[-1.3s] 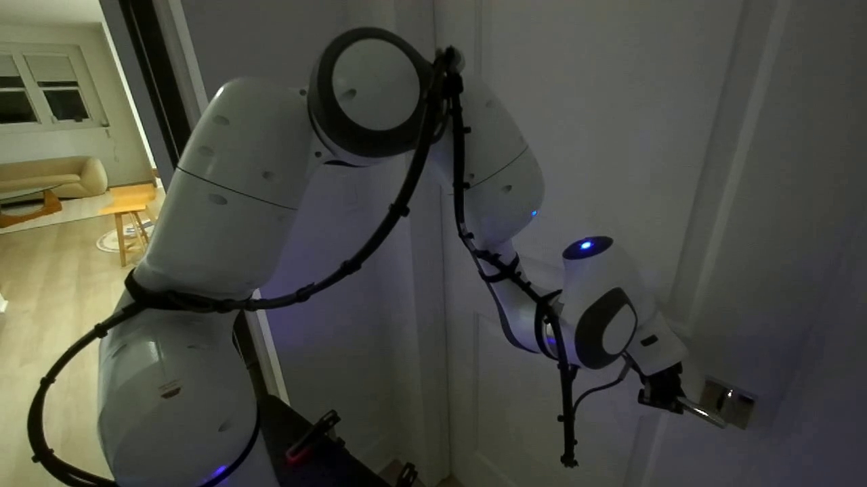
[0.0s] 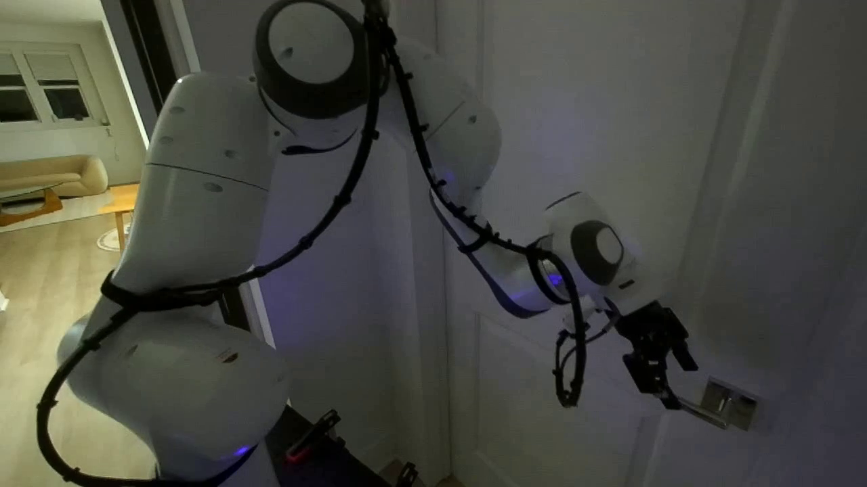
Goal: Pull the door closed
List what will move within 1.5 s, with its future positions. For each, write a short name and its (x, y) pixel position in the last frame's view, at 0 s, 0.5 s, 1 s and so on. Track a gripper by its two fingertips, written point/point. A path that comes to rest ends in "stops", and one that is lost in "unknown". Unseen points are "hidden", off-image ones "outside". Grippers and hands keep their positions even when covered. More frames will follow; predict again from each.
gripper: (677, 406)/(690, 369) (610, 338)/(627, 317) (587, 294)/(594, 277) (581, 293)/(569, 272)

